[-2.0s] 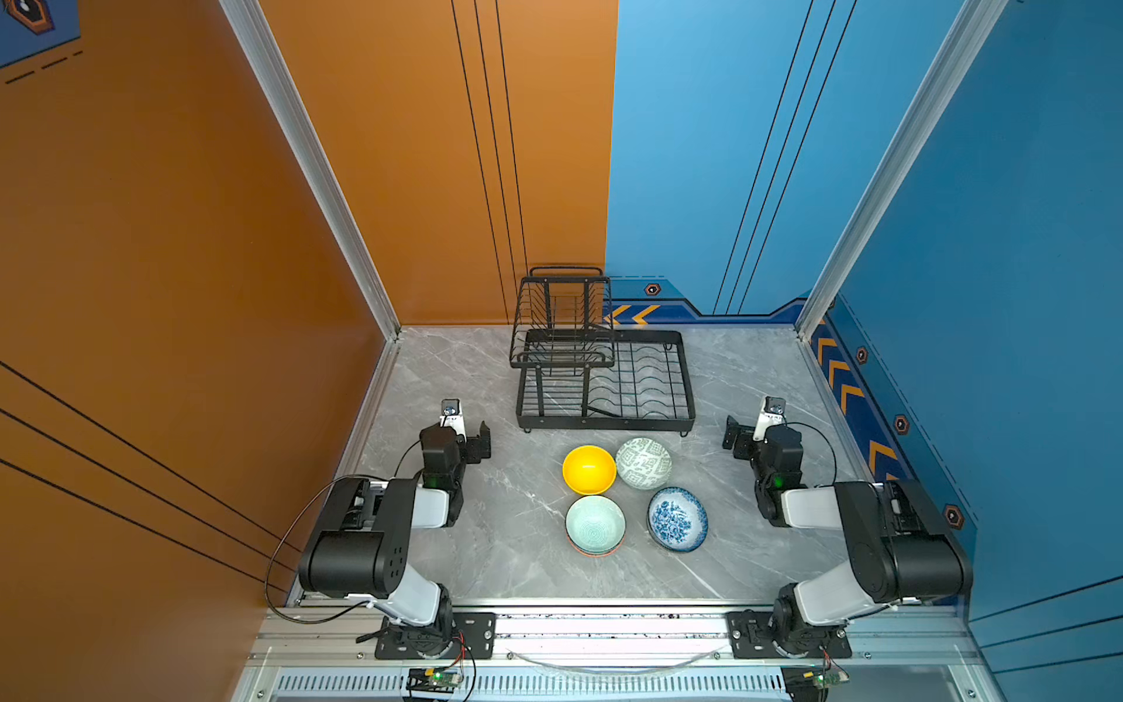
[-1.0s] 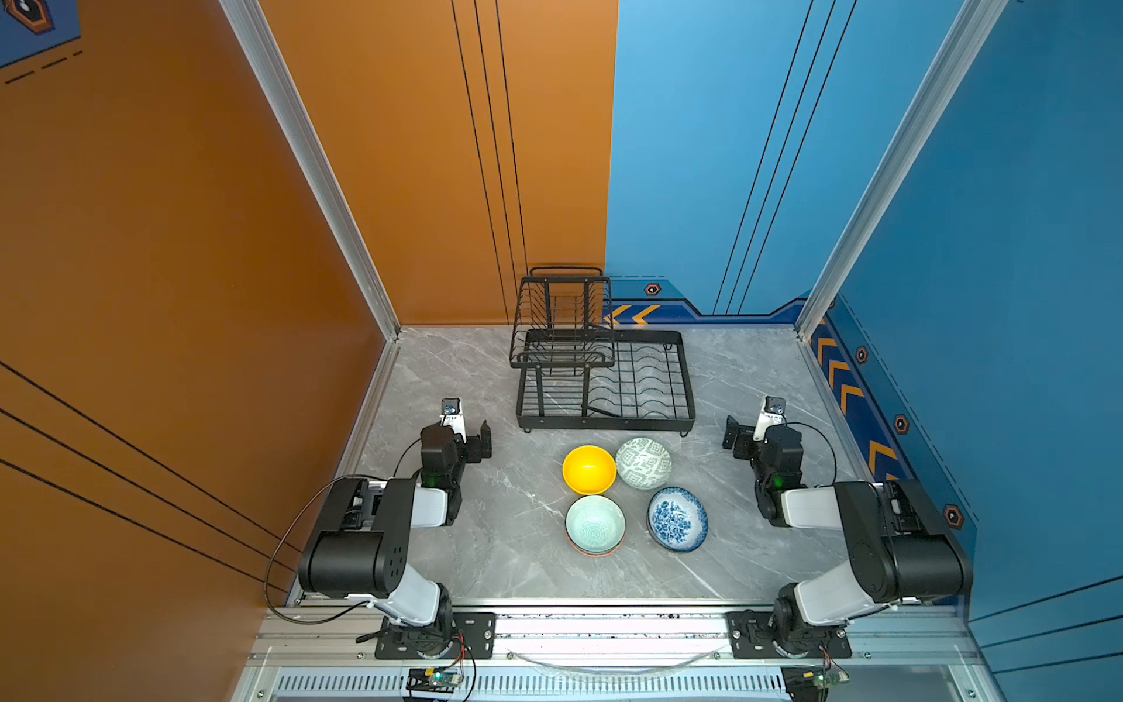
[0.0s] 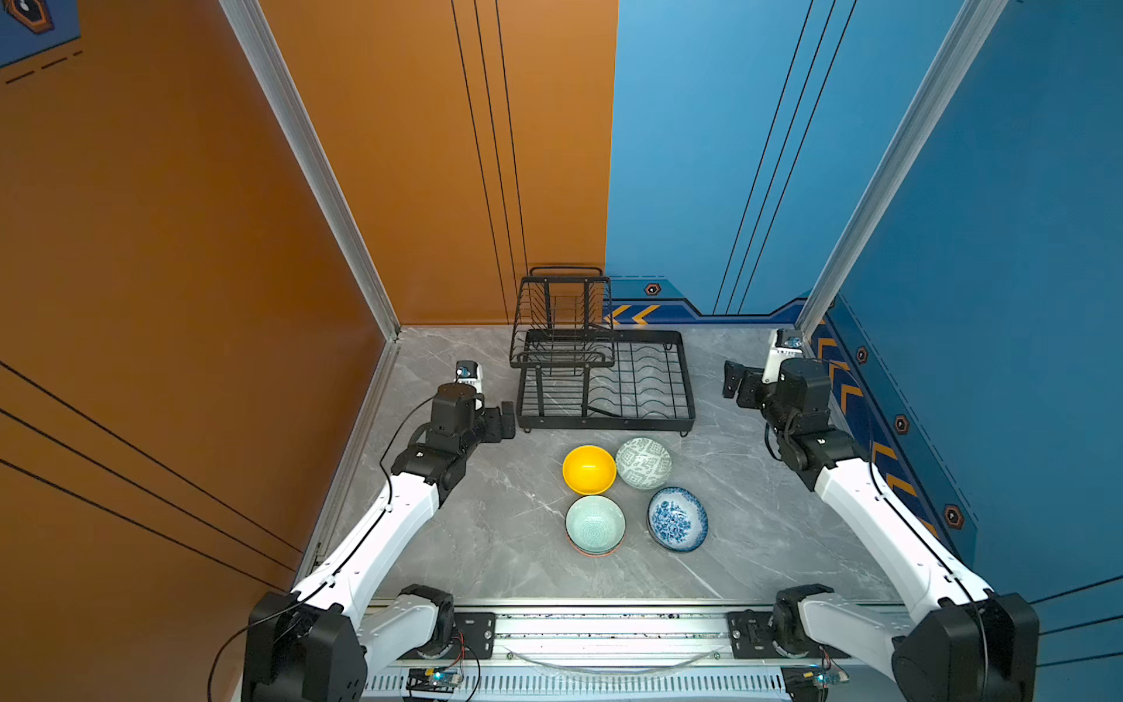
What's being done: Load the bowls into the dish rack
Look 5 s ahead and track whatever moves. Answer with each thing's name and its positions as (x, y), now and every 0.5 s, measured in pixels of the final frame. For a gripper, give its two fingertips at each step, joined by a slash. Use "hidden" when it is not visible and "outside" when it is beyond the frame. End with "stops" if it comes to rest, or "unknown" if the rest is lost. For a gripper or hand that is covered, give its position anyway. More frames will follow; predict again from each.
yellow bowl: (590, 470) (590, 470) (590, 470) (590, 470) (590, 470) (588, 470) (581, 465) (577, 446) (600, 422) (611, 411) (612, 411)
robot's left gripper: (466, 406)/(511, 405) (513, 448)/(552, 445) (543, 469)/(580, 467) (550, 477)/(586, 475) (562, 464)/(583, 463) (565, 467)/(577, 467) (557, 467)/(561, 467) (557, 439)/(561, 439) (584, 403)/(587, 404) stops
robot's right gripper: (730, 365)/(779, 370) (684, 386)/(728, 383) (676, 393)/(720, 388) (671, 402)/(713, 396) (670, 402)/(712, 395) (670, 402)/(712, 395) (672, 402)/(714, 394) (654, 402)/(693, 392) (616, 403)/(649, 387) (623, 396)/(648, 389) (619, 403)/(636, 397)

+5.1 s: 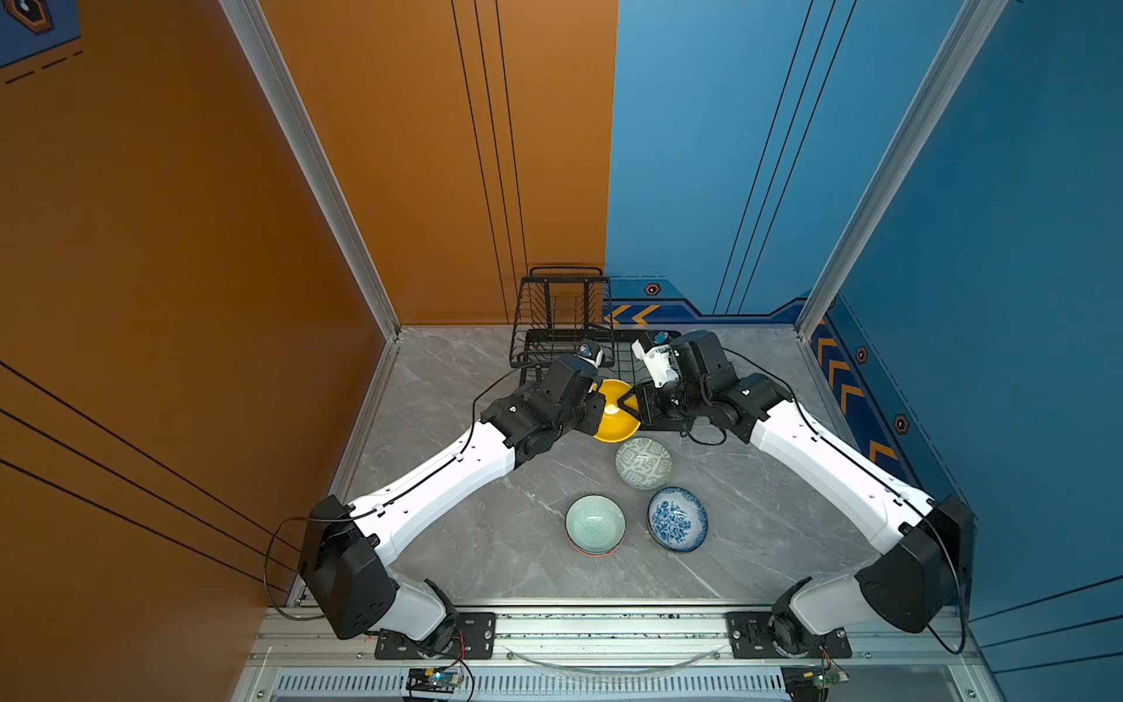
yellow bowl: (612, 411) (612, 412) (613, 412) (616, 413) (626, 416) (639, 421) (640, 417) (640, 402) (651, 391) (656, 373) (648, 360)
robot's left gripper: (590, 397)/(594, 398) (589, 397)/(593, 398) (590, 397)/(594, 398) (593, 394)/(609, 400) (579, 386)/(623, 403) (556, 395)/(599, 409) (541, 397)/(583, 411) (544, 405)/(585, 420) stops
robot's right gripper: (621, 403)/(635, 398) (624, 404)/(630, 402) (626, 403)/(632, 402) (631, 403)/(635, 402) (639, 407)/(642, 406) (660, 403)/(662, 401) (655, 393)/(656, 391) (644, 382)/(645, 380) (662, 373)/(662, 371) (666, 354)/(667, 352) (652, 334)/(652, 332)

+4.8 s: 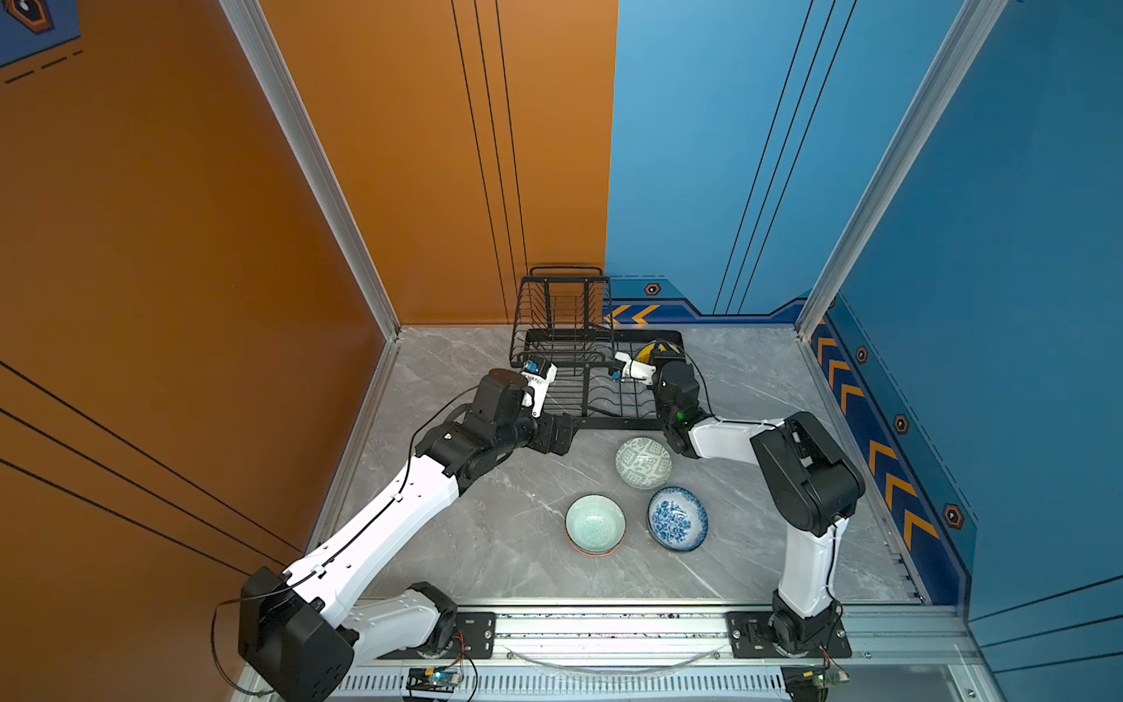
yellow bowl: (653, 363) (643, 356) (632, 349) (623, 346) (611, 342) (606, 338) (603, 337) (601, 336) (601, 336) (603, 339) (604, 346)
robot's right gripper: (661, 342)/(661, 340) (648, 335)/(648, 333) (639, 329)/(639, 328) (627, 325)/(627, 324) (616, 324)/(616, 323) (610, 323)/(610, 321) (606, 322)/(606, 321) (606, 319)/(606, 318) (606, 320)/(606, 318) (606, 325)/(607, 323) (607, 332)/(608, 330)

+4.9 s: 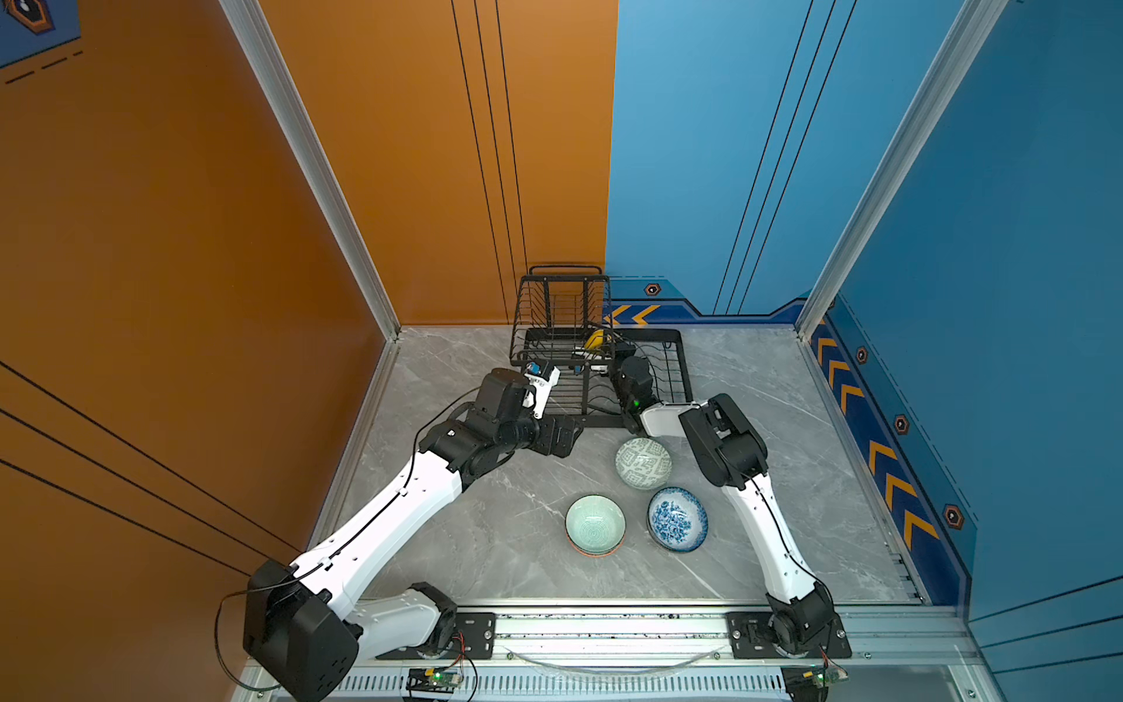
robot's left gripper: (542, 414)/(582, 428) (542, 414)/(581, 428) (542, 414)/(581, 428) (542, 414)/(582, 428) (543, 414)/(582, 428) (542, 420)/(582, 433) (542, 417)/(582, 431) (535, 415)/(575, 428) (527, 416)/(569, 429) (538, 425)/(579, 438) (554, 438)/(594, 451)
robot's right gripper: (607, 332)/(608, 330) (605, 340)/(606, 339) (605, 340)/(606, 338) (606, 344)/(608, 337) (607, 348)/(611, 334) (612, 351)/(622, 323) (624, 359)/(635, 331) (642, 361)/(664, 334) (671, 348)/(714, 329) (680, 372)/(724, 362) (677, 370)/(720, 364)

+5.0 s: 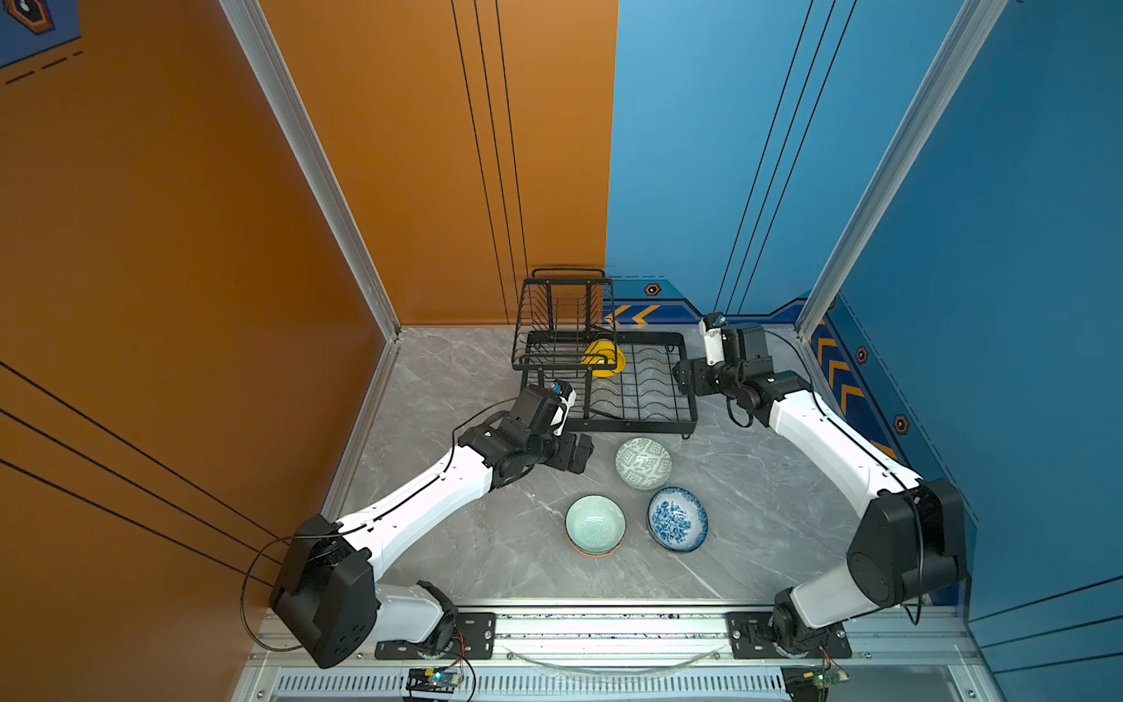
green-and-white patterned bowl: (644, 463) (644, 463) (644, 463) (644, 463) (644, 463) (644, 463) (644, 464) (638, 462) (630, 444) (627, 429) (628, 415)
robot's left gripper: (552, 437)/(592, 450) (579, 445)/(617, 458) (592, 448)/(630, 461) (597, 454)/(635, 466) (612, 457)/(639, 464) (620, 461)/(635, 465) (626, 462)/(629, 462) (616, 457)/(619, 458) (607, 437)/(610, 437) (598, 411)/(601, 412) (606, 399)/(609, 400)
robot's right gripper: (677, 371)/(720, 364) (678, 375)/(721, 370) (678, 376)/(721, 371) (678, 376)/(721, 371) (678, 376)/(721, 371) (678, 376)/(721, 371) (678, 376)/(720, 370) (675, 377)/(717, 371) (667, 377)/(707, 370) (658, 374)/(695, 365) (640, 392)/(677, 380)

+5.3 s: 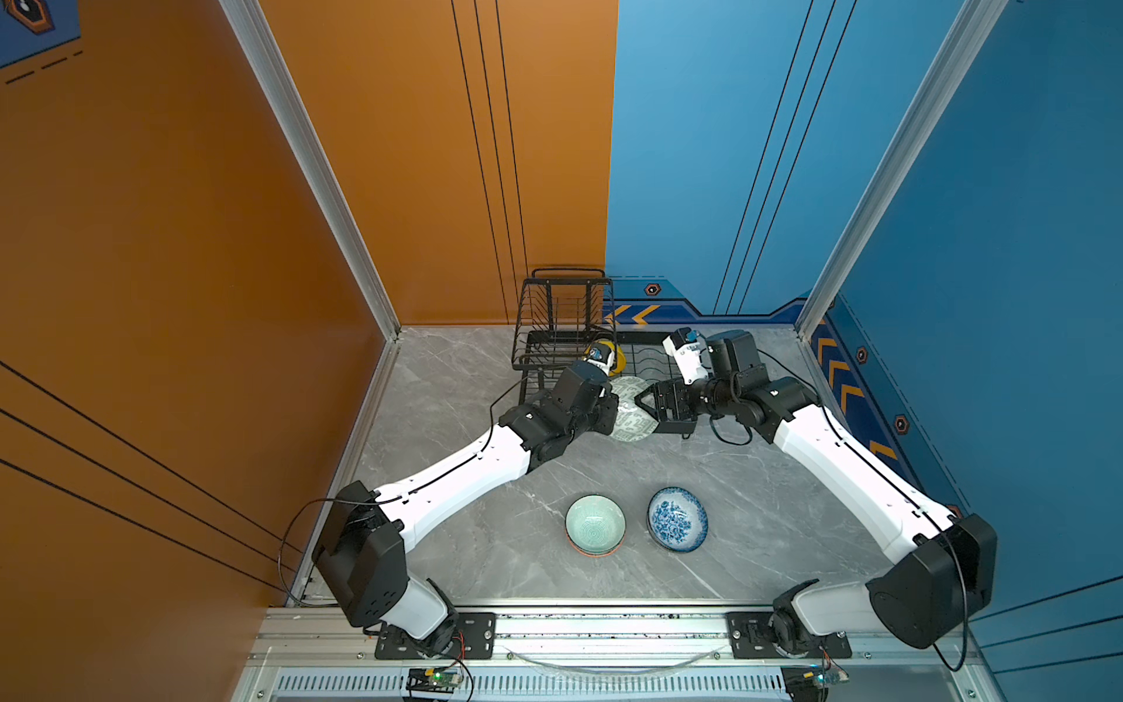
green-and-white patterned bowl: (628, 411) (632, 404) (632, 402) (639, 399) (646, 396) (653, 393) (664, 370) (660, 359) (653, 354) (645, 353) (639, 353)
robot's left gripper: (607, 395)/(610, 396) (610, 390)/(613, 391) (611, 388)/(614, 389) (611, 390)/(615, 391) (596, 399)/(633, 415) (580, 402)/(621, 420) (575, 399)/(616, 417) stops
robot's right gripper: (638, 400)/(672, 391) (634, 396)/(656, 394) (634, 399)/(643, 398) (636, 401)/(643, 400) (642, 400)/(648, 399) (663, 387)/(670, 386) (682, 360)/(689, 358) (675, 345)/(681, 341) (668, 336)/(672, 331) (661, 335)/(664, 330) (656, 332)/(659, 327)

